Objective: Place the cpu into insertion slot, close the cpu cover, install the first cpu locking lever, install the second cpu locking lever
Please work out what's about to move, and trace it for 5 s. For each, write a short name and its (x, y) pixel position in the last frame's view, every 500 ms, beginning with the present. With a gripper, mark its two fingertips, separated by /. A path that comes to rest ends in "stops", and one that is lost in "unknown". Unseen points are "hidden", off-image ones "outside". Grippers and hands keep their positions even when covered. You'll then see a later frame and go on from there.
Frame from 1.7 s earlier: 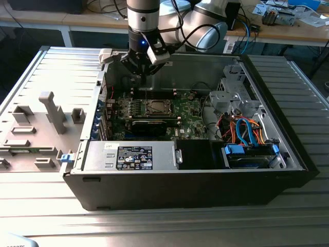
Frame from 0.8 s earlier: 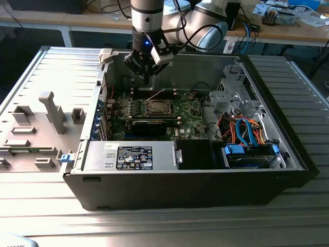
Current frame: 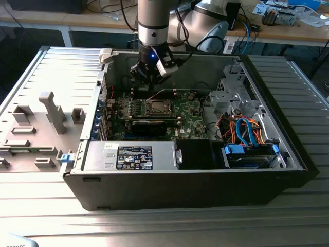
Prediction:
gripper: (149, 94)/(149, 94) (151, 97)/(151, 97) (151, 98)/(151, 98) (151, 98)/(151, 98) (151, 99)/(151, 99) (150, 99)/(150, 99) (150, 99)/(150, 99) (152, 99)/(152, 99) (155, 100)/(154, 100) (157, 101)/(157, 101) (160, 102)/(159, 102)

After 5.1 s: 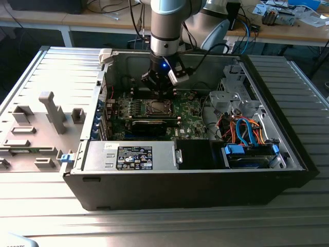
gripper: (160, 102)/(160, 102) (161, 102)/(161, 102) (163, 103)/(163, 103) (164, 103)/(164, 103) (165, 101)/(164, 101) (165, 99)/(165, 99) (165, 101)/(165, 101) (166, 106)/(166, 106) (166, 107)/(166, 107) (166, 103)/(166, 103) (167, 101)/(166, 101)

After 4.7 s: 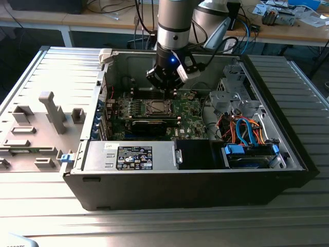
gripper: (167, 101)/(166, 102) (167, 101)/(166, 101) (167, 101)/(166, 101) (167, 101)/(166, 101) (167, 104)/(167, 104) (167, 106)/(167, 106) (166, 107)/(166, 107) (161, 110)/(161, 110) (155, 113)/(155, 113) (152, 115)/(152, 115) (150, 117)/(150, 117)

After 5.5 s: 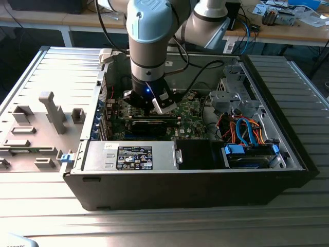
gripper: (148, 117)/(148, 117) (147, 119)/(147, 119) (146, 118)/(146, 118) (146, 118)/(146, 118) (145, 117)/(145, 117) (144, 118)/(144, 118) (144, 116)/(144, 116) (147, 116)/(147, 116) (151, 115)/(151, 115) (154, 113)/(154, 113) (157, 113)/(157, 113)

